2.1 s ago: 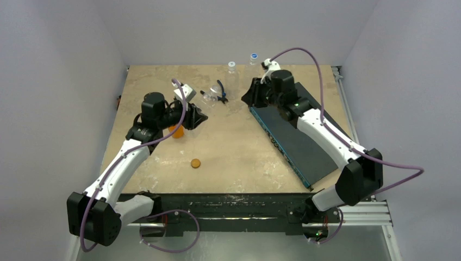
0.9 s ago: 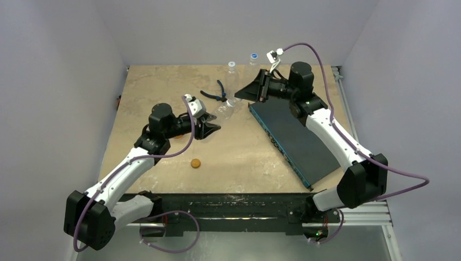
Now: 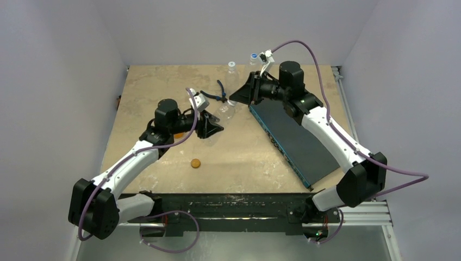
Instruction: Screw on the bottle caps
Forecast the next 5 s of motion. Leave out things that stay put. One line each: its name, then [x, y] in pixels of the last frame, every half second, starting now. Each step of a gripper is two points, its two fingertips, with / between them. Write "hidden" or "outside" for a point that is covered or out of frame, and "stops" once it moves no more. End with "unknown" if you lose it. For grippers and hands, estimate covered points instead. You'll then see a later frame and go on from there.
clear plastic bottle: [220, 120] [221, 114] [225, 115] [227, 119] [228, 120] [228, 120] [227, 122] [227, 125] [226, 128] stops
robot's left gripper: [220, 121]/[224, 127] [221, 113]/[226, 119] [224, 113]/[230, 118] [225, 117]/[232, 122] [226, 115]/[233, 120] [227, 112]/[234, 117] [224, 112]/[230, 118] [224, 121]/[229, 128] [225, 126]/[229, 133] stops
robot's right gripper: [230, 98]/[233, 97] [230, 91]/[234, 89] [232, 92]/[238, 92] [233, 98]/[240, 98] [232, 98]/[240, 98] [225, 102]/[245, 101] [232, 106]/[251, 97] [236, 105]/[247, 94] [235, 107]/[243, 96] [234, 107]/[240, 99] [234, 106]/[237, 102]

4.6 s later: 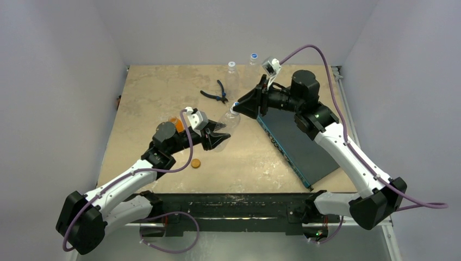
clear plastic bottle: [226, 128] [227, 129] [228, 131] [229, 130] [229, 118] [229, 113] [229, 114] [228, 115] [228, 116] [226, 120] [227, 129]
blue and white bottle cap: [236, 105] [236, 106] [238, 106] [238, 105] hidden hidden hidden hidden [238, 92] [235, 96] [236, 104]
robot's left gripper: [226, 126]/[230, 134] [227, 127]/[230, 134] [229, 128]/[232, 135] [229, 127]/[232, 134] [227, 116]/[233, 122] [227, 112]/[234, 117] [228, 113]/[234, 117] [229, 110]/[236, 114] [231, 114]/[238, 119] [227, 119]/[231, 126] [228, 126]/[230, 134]
robot's right gripper: [234, 107]/[239, 100] [234, 106]/[237, 102] [236, 108]/[239, 104] [236, 108]/[239, 103] [235, 96]/[240, 94] [235, 91]/[241, 92] [235, 92]/[242, 93] [226, 99]/[243, 99] [235, 101]/[255, 97] [240, 104]/[249, 94] [236, 109]/[239, 97]

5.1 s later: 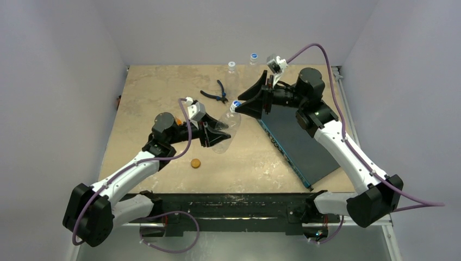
clear plastic bottle: [227, 129] [227, 129] [228, 128] [228, 121] [229, 115] [228, 110] [224, 109] [222, 111] [227, 126] [229, 129] [230, 130]
blue and white bottle cap: [236, 104] [236, 104] [236, 104] hidden hidden hidden hidden [230, 88] [235, 99] stops
robot's left gripper: [228, 127]/[230, 134] [229, 127]/[231, 134] [229, 128]/[231, 135] [231, 127]/[232, 134] [228, 116]/[232, 122] [225, 110]/[232, 115] [222, 107]/[230, 112] [220, 111]/[226, 116] [229, 125]/[231, 131] [231, 127]/[232, 134] [231, 128]/[232, 134]
robot's right gripper: [236, 108]/[238, 97] [236, 107]/[238, 97] [235, 106]/[237, 99] [235, 105]/[237, 100] [233, 94]/[238, 91] [233, 88]/[239, 88] [222, 96]/[243, 96] [248, 90]/[267, 86] [237, 104]/[243, 91] [236, 104]/[239, 94] [236, 105]/[238, 97]

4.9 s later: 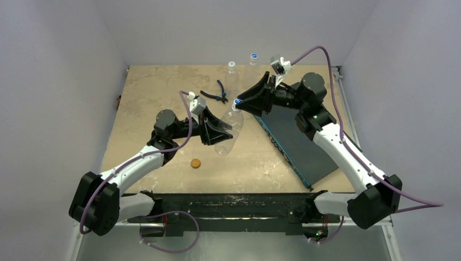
clear plastic bottle: [230, 130] [230, 130] [230, 127] [230, 112] [232, 109] [228, 107] [231, 120] [233, 125] [233, 125] [234, 118] [234, 113]
blue and white bottle cap: [237, 102] [237, 102] [237, 102] hidden hidden [234, 87] [238, 94] [239, 97] [239, 98] [237, 91] hidden
robot's left gripper: [231, 128]/[232, 134] [232, 128]/[233, 135] [231, 126]/[233, 133] [229, 111]/[235, 115] [226, 109]/[233, 113] [226, 111]/[232, 115] [234, 124]/[235, 129] [235, 125]/[235, 131] [236, 126]/[236, 131] [235, 119]/[238, 124] [230, 112]/[237, 116]
robot's right gripper: [236, 105]/[238, 97] [235, 105]/[236, 99] [234, 104]/[236, 99] [231, 88]/[236, 87] [229, 91]/[241, 92] [243, 85]/[263, 84] [238, 103]/[244, 94] [237, 102]/[240, 95] [237, 102]/[239, 97] [235, 95]/[238, 92] [231, 88]/[238, 88]

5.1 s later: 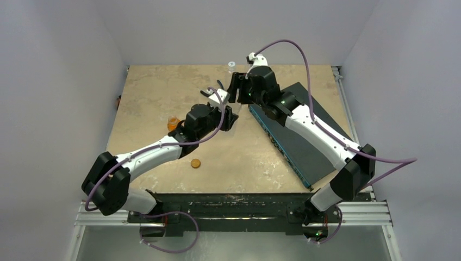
clear plastic bottle: [234, 112] [228, 112] [231, 116] [234, 121] [236, 125] [234, 123] [228, 121] [229, 122] [236, 125] [230, 123] [227, 123]
robot's left gripper: [230, 112]/[237, 115] [227, 112]/[233, 117] [236, 123]/[238, 128] [238, 124]/[239, 129] [239, 125]/[240, 130] [236, 124]/[237, 128] [228, 119]/[230, 123] [233, 124]/[234, 128] [239, 126]/[240, 130] [231, 121]/[232, 124] [230, 124]/[229, 127]
robot's right gripper: [226, 93]/[242, 92] [242, 88]/[259, 87] [235, 96]/[242, 90] [227, 99]/[233, 91] [225, 101]/[231, 93] [227, 102]/[234, 94] [234, 105]/[242, 95] [230, 99]/[242, 92] [221, 102]/[231, 94] [232, 99]/[243, 90] [231, 100]/[239, 93]

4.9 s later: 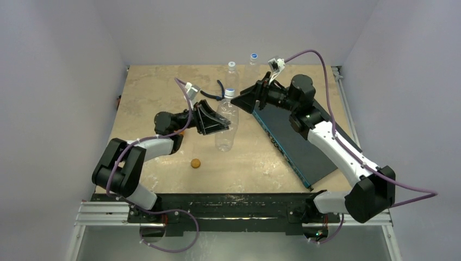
clear plastic bottle: [227, 123] [229, 127] [229, 127] [231, 124] [239, 114] [236, 118] [234, 128] [234, 130] [235, 130] [235, 128] [235, 122]
blue and white bottle cap: [230, 92] [232, 95] hidden hidden hidden [245, 93] [243, 102] [243, 104] [243, 104] [241, 101] [240, 98]
robot's left gripper: [230, 122]/[229, 126] [233, 128]/[231, 129] [233, 128]/[232, 130] [234, 123]/[234, 127] [237, 115]/[243, 119] [235, 117]/[240, 122] [233, 127]/[236, 133] [236, 129]/[237, 135] [236, 129]/[238, 135] [236, 129]/[238, 135] [235, 121]/[239, 126]
robot's right gripper: [231, 100]/[240, 92] [229, 97]/[236, 90] [227, 97]/[231, 94] [229, 94]/[232, 92] [233, 86]/[239, 86] [234, 86]/[253, 85] [241, 100]/[246, 91] [241, 107]/[241, 99] [240, 107]/[241, 99] [240, 105]/[240, 102] [236, 97]/[240, 95]

